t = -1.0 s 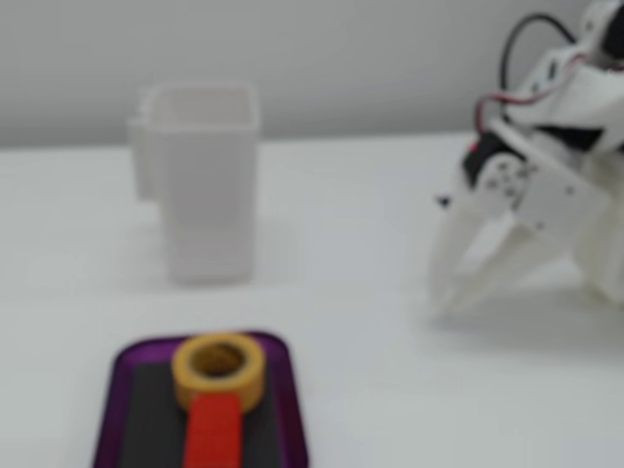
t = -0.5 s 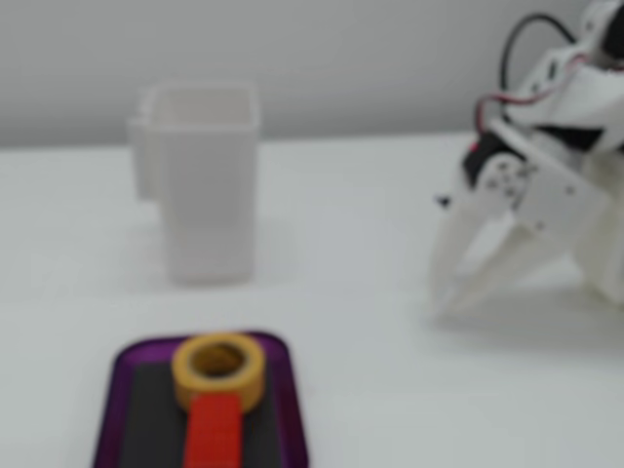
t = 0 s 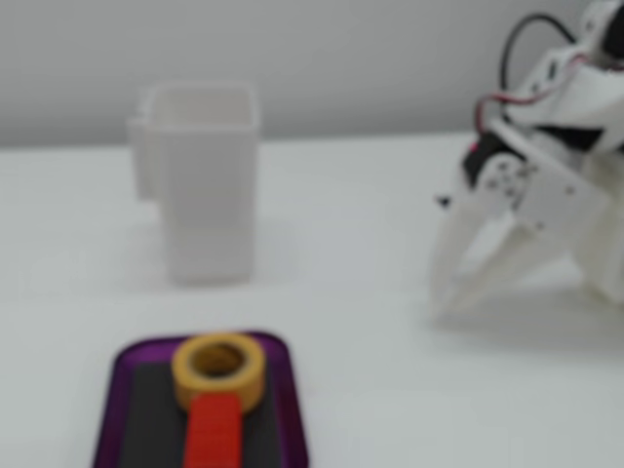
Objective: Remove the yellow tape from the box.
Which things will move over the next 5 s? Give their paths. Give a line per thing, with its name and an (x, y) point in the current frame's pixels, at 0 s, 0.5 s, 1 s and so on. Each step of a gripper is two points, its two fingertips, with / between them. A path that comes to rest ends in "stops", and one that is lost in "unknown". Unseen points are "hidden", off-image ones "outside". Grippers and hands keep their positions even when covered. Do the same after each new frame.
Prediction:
yellow tape roll: (219, 372) (219, 372) (219, 372) (219, 372) (219, 372) (216, 366) (201, 332) (234, 319) (299, 321) (364, 323) (391, 337)
gripper: (464, 240)/(464, 241) (431, 191)/(431, 191) (375, 204)/(386, 216) (300, 262)/(314, 281) (279, 298)/(293, 319) (277, 325)/(289, 347) (267, 319)/(268, 319) (255, 209)/(255, 209) (353, 213)/(354, 214) (392, 269)/(392, 269) (406, 281)/(411, 287)

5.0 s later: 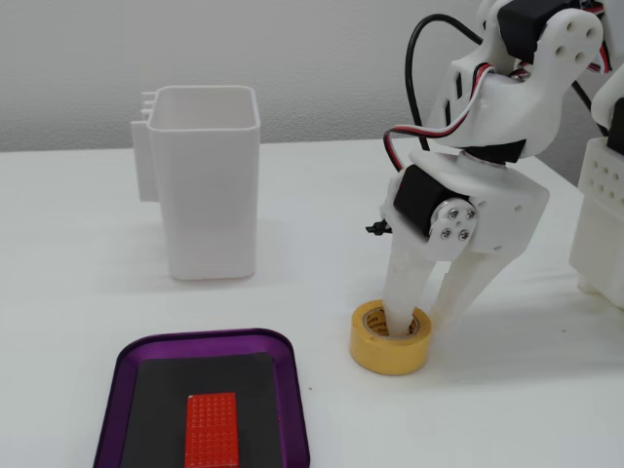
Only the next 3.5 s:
gripper: (406, 281)/(411, 287) (391, 222)/(408, 240) (420, 163)/(441, 180) (448, 181)/(468, 201) (464, 271)/(477, 290) (466, 268)/(466, 269) stops

